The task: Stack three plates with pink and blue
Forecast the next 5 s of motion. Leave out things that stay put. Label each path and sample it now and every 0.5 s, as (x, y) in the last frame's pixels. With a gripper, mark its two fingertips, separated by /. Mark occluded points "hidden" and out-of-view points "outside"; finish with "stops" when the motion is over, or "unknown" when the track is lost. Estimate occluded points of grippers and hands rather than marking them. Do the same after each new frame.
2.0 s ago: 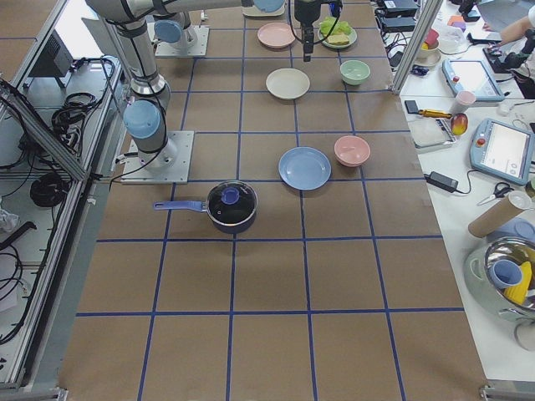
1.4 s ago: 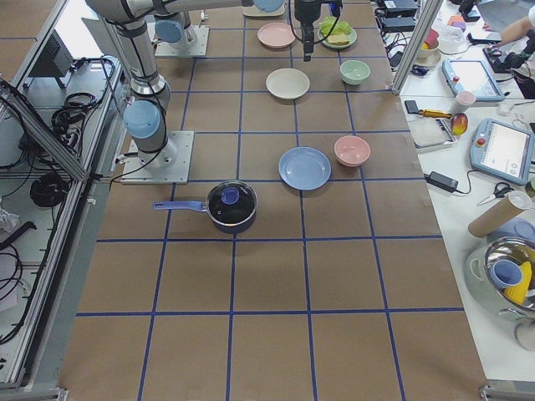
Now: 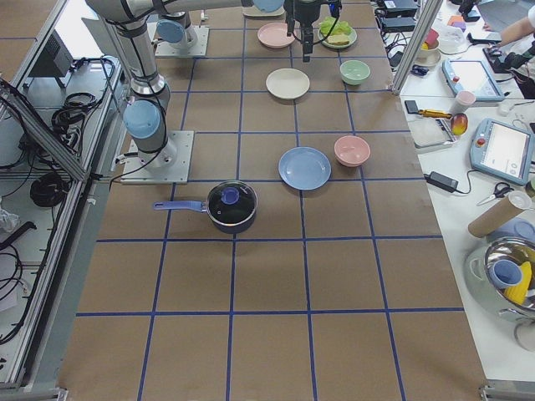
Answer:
pink plate: (276, 35) (276, 35) (276, 35) (276, 35) (276, 35) (276, 35) (276, 35) (276, 35) (278, 35) (282, 33) (287, 33)
robot's left gripper: (288, 20)/(289, 33) (287, 29)/(288, 40) (286, 35)/(287, 44) (286, 38)/(287, 43) (287, 40)/(287, 40) (287, 40)/(287, 40) (287, 41)/(287, 42) (285, 40)/(286, 46) (285, 41)/(285, 46) (286, 42)/(286, 42) (290, 42)/(290, 43)

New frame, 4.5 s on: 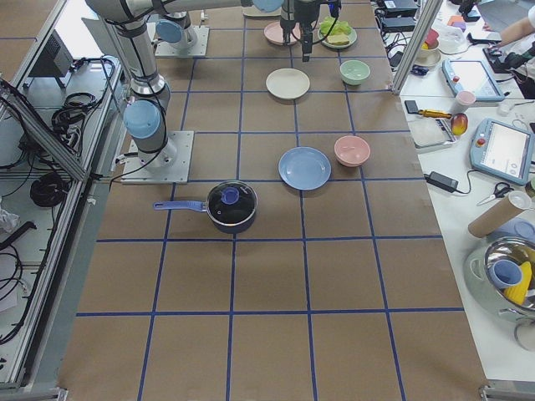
pink plate: (283, 33) (288, 33) (293, 33) (293, 32) (293, 32) (294, 31) (295, 31) (296, 30) (297, 33) (297, 39) (293, 52)
robot's left gripper: (286, 42)/(286, 42) (290, 42)/(290, 43) (294, 43)/(294, 43) (294, 42)/(294, 43) (294, 41)/(294, 42) (295, 41)/(295, 41) (295, 40)/(295, 41) (296, 40)/(296, 40) (299, 42)/(299, 43) (299, 49)/(299, 49) (292, 64)/(292, 65)

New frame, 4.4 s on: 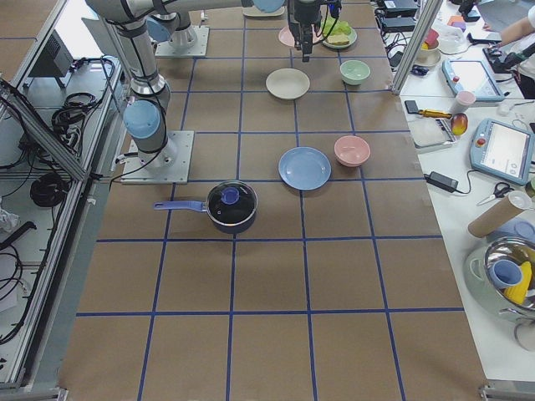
pink plate: (298, 36) (294, 49) (290, 63) (285, 70) (284, 75) (284, 78) (286, 80) stops
robot's left gripper: (300, 46)/(300, 47) (294, 60)/(294, 61) (287, 74)/(287, 75) (283, 82)/(283, 83) (281, 87)/(281, 88) (283, 88)/(283, 89) (286, 91)/(286, 92) (287, 90)/(287, 91) (290, 78)/(288, 92) (295, 58)/(293, 74) (300, 31)/(298, 47)
robot's right gripper: (304, 44)/(306, 61) (304, 44)/(306, 60) (304, 44)/(306, 61) (304, 48)/(307, 63) (303, 49)/(308, 64) (303, 49)/(308, 64) (303, 49)/(308, 64) (304, 49)/(308, 64) (304, 49)/(308, 64) (305, 52)/(308, 67) (308, 67)/(308, 84)

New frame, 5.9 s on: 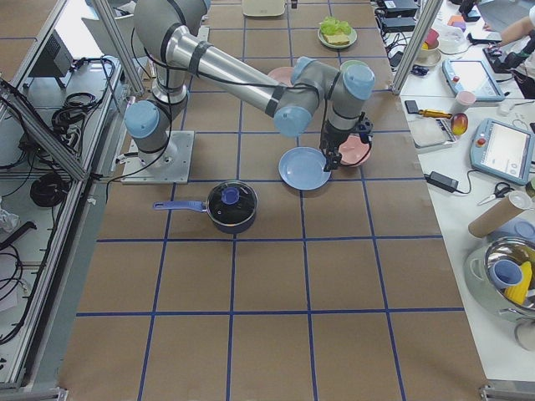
blue plate: (304, 168) (304, 168) (304, 168) (305, 167) (306, 166) (308, 151) (310, 132) (312, 112) (301, 79) (296, 74) (293, 77)
robot's left gripper: outside/(295, 6) outside outside outside outside outside outside outside outside stops
robot's right gripper: (322, 149)/(326, 171) (316, 169)/(319, 191) (309, 178)/(312, 198) (307, 184)/(309, 196) (310, 187)/(310, 190) (317, 175)/(317, 176) (318, 159)/(318, 160) (315, 128)/(316, 129) (304, 93)/(304, 94) (292, 82)/(292, 83) (290, 86)/(290, 87)

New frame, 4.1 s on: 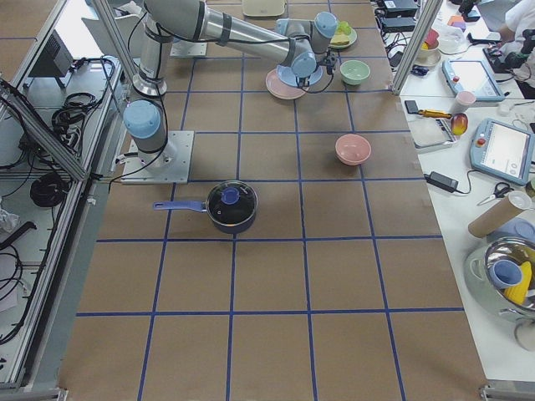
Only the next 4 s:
blue plate: (299, 72) (296, 75) (292, 77) (289, 80) stops
robot's right gripper: (301, 87)/(301, 88) (291, 83)/(291, 84) (290, 87)/(290, 88) (293, 84)/(294, 94) (303, 67)/(303, 83) (298, 51)/(299, 68) (292, 49)/(293, 66) stops

